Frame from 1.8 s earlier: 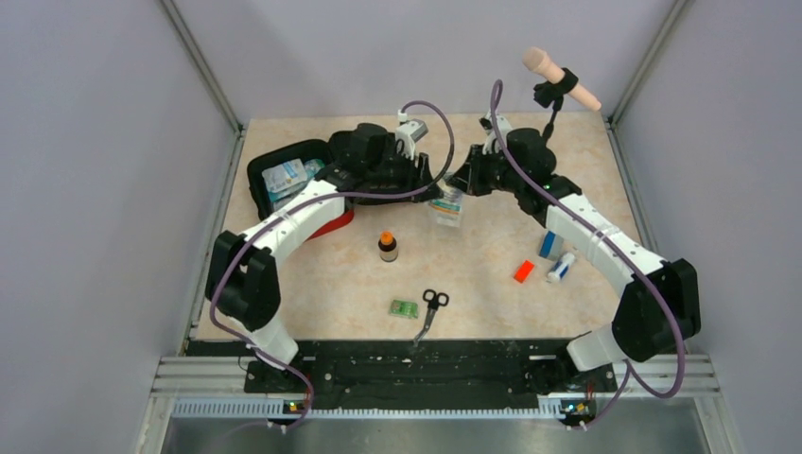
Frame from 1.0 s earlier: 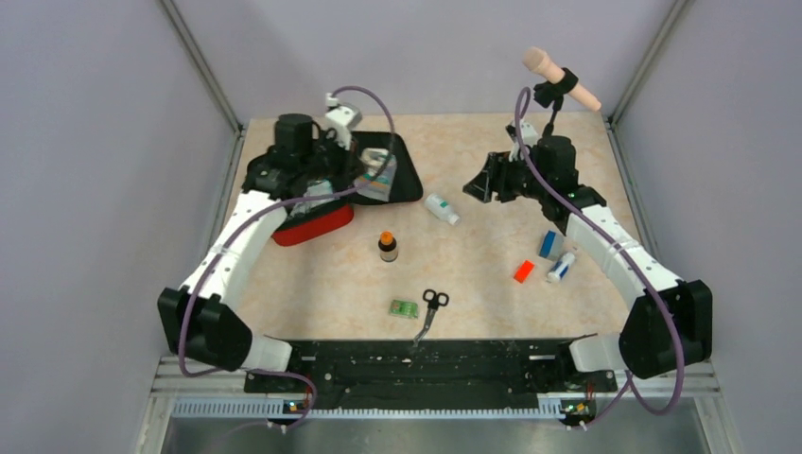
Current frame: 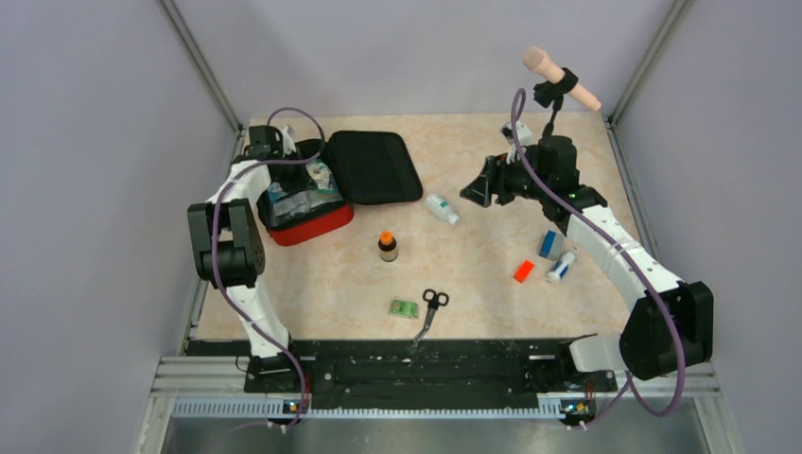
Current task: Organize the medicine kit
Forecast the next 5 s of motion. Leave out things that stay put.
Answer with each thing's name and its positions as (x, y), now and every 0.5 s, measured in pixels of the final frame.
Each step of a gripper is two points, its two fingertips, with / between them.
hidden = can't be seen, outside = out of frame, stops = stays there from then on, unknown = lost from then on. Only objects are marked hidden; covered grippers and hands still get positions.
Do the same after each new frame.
blue and white tube: (561, 266) (561, 266) (561, 266) (561, 266) (561, 266) (561, 266) (563, 265) (558, 219) (519, 192) (502, 191) (496, 197)
robot's left gripper: (316, 187)/(316, 187) (300, 187)/(315, 181) (260, 152)/(296, 151) (300, 183)/(329, 191) (299, 197)/(328, 201) (286, 199)/(312, 192) (293, 198)/(314, 191) (319, 190)/(337, 188) (410, 191)/(423, 200) (469, 199)/(482, 210) (484, 213)/(488, 217)
robot's right gripper: (462, 192)/(477, 186) (462, 192)/(478, 185) (467, 203)/(488, 192) (487, 223)/(514, 206) (554, 246)/(578, 241) (568, 262)/(588, 259) (574, 259)/(575, 259) (573, 212)/(574, 211) (528, 188)/(529, 188) (512, 187)/(513, 187) (506, 195)/(507, 194)

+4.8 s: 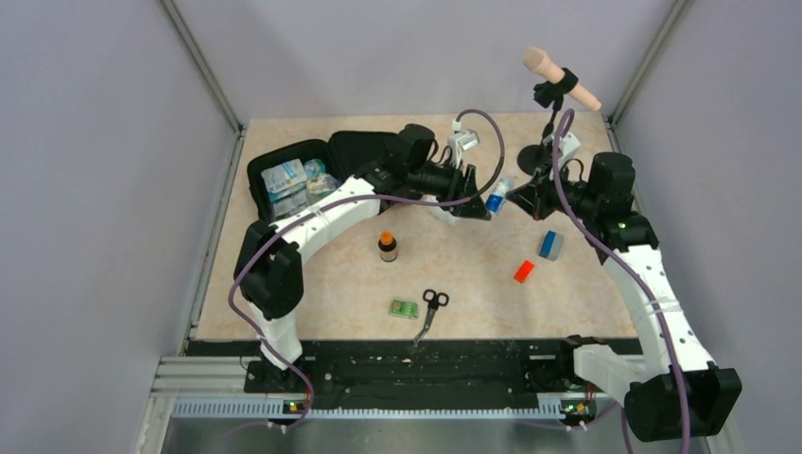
blue and white tube: (499, 196) (491, 201) (450, 197) (357, 178) (297, 182) (280, 194) (277, 198) (277, 198) (277, 198) (277, 198) hidden
robot's left gripper: (481, 209)/(490, 215) (486, 217)/(486, 217) (432, 203)/(432, 203) (309, 200)/(309, 200) (274, 189)/(274, 189) (281, 201)/(281, 201) (273, 211)/(288, 204) (247, 175)/(278, 165) (266, 165)/(300, 162) (268, 183)/(302, 195) (296, 209)/(326, 223)
robot's right gripper: (507, 194)/(508, 194) (505, 195)/(505, 195) (493, 207)/(508, 194) (493, 214)/(508, 200) (493, 216)/(509, 202) (493, 218)/(509, 205) (493, 218)/(509, 205) (491, 220)/(511, 203) (468, 222)/(489, 199) (405, 230)/(417, 203) (378, 243)/(387, 217)

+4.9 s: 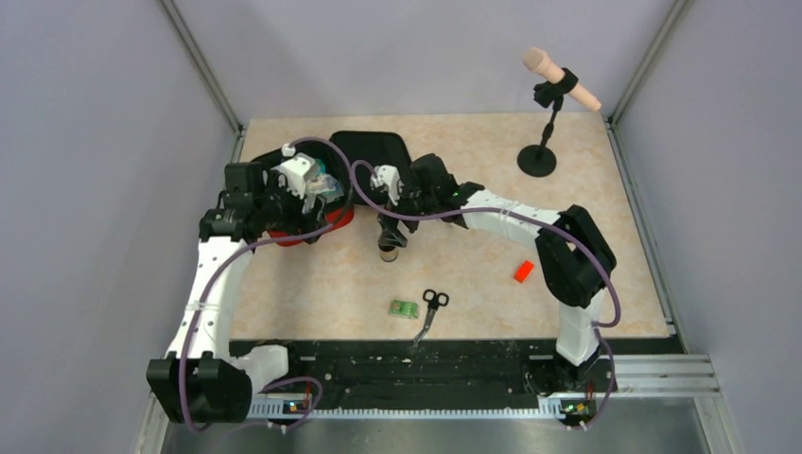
brown bottle with orange cap: (388, 246) (400, 237) (412, 229) (417, 240) (418, 238) (417, 236) (417, 237) (413, 240) (380, 227) (326, 205) (295, 208)
robot's left gripper: (298, 209)/(327, 226) (276, 224)/(301, 209) (307, 207)/(326, 199) (394, 205)/(399, 221) (408, 223)/(408, 241) (420, 233)/(417, 244) (423, 236)/(421, 241) (424, 239)/(421, 245) (389, 249)/(392, 258) (314, 202)/(323, 213) (293, 200)/(300, 212)
robot's right gripper: (379, 242)/(387, 215) (380, 239)/(385, 227) (392, 226)/(395, 219) (420, 221)/(420, 217) (419, 217)/(417, 213) (417, 213)/(416, 209) (418, 214)/(417, 210) (424, 218)/(423, 204) (443, 205)/(444, 190) stops

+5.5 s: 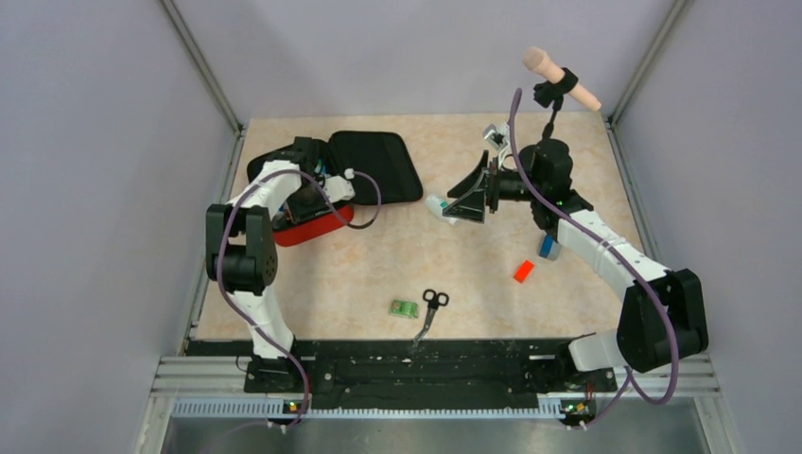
white bottle with teal label: (441, 208) (441, 208) (441, 208) (441, 208) (441, 208) (442, 206) (444, 196) (458, 189) (443, 223) (421, 252) (408, 258)
robot's left gripper: (296, 211)/(300, 223) (294, 209)/(299, 221) (284, 186)/(292, 201) (290, 203)/(299, 231) (268, 161)/(297, 183) (284, 167)/(315, 179) (305, 180)/(331, 193) (308, 184)/(332, 197) (328, 198)/(347, 213) (380, 223)/(390, 238) (396, 245)/(402, 252)
robot's right gripper: (444, 210)/(448, 193) (443, 211)/(449, 193) (440, 216)/(451, 202) (440, 217)/(451, 202) (442, 215)/(456, 198) (438, 227)/(451, 207) (433, 197)/(444, 173) (445, 192)/(455, 176) (451, 227)/(457, 216) (419, 264)/(416, 248) (414, 273)/(411, 257)

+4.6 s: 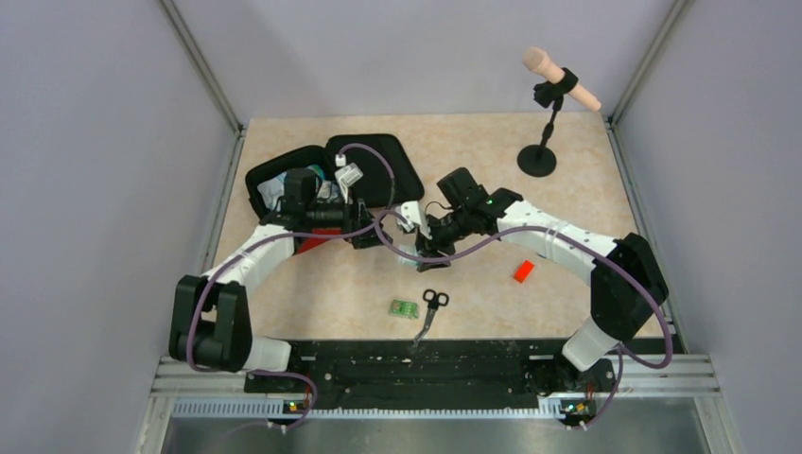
white bottle with teal label: (415, 255) (406, 260) (406, 262) (397, 240) (368, 225) (328, 211) (312, 207) (327, 198) (347, 221) (348, 225) (347, 229)
robot's left gripper: (384, 226)/(393, 239) (400, 249)/(404, 252) (407, 257)/(408, 257) (403, 245)/(403, 245) (359, 224)/(364, 228) (311, 208)/(319, 216) (294, 206)/(302, 214) (313, 196)/(320, 203) (335, 222)/(340, 220) (342, 226)/(346, 221) (348, 230)/(350, 224)
robot's right gripper: (417, 268)/(415, 252) (414, 271)/(412, 254) (416, 270)/(414, 254) (430, 273)/(429, 240) (455, 261)/(460, 228) (453, 261)/(459, 229) (453, 263)/(458, 232) (451, 262)/(456, 231) (400, 247)/(402, 213) (369, 239)/(368, 204) (354, 240)/(352, 221)

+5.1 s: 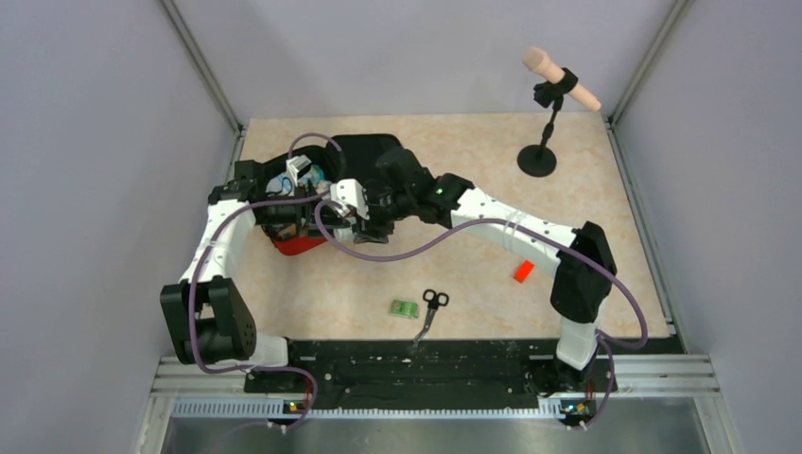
white bottle with teal label: (347, 229) (355, 249) (359, 253) (364, 239) (348, 207) hidden hidden hidden (315, 216) stops
robot's left gripper: (347, 230)/(350, 223) (337, 220)/(342, 211) (338, 225)/(343, 217) (336, 224)/(342, 216) (283, 206)/(307, 206) (220, 217)/(258, 210) (210, 233)/(246, 220) (215, 233)/(249, 220) (231, 233)/(258, 219) (247, 238)/(267, 225) (326, 206)/(345, 213)
robot's right gripper: (354, 241)/(352, 221) (364, 264)/(359, 246) (364, 270)/(352, 252) (371, 263)/(357, 244) (346, 216)/(344, 196) (320, 213)/(321, 196) (314, 222)/(311, 204) (314, 222)/(310, 199) (342, 229)/(340, 205) (412, 196)/(429, 183) (446, 224)/(459, 213)

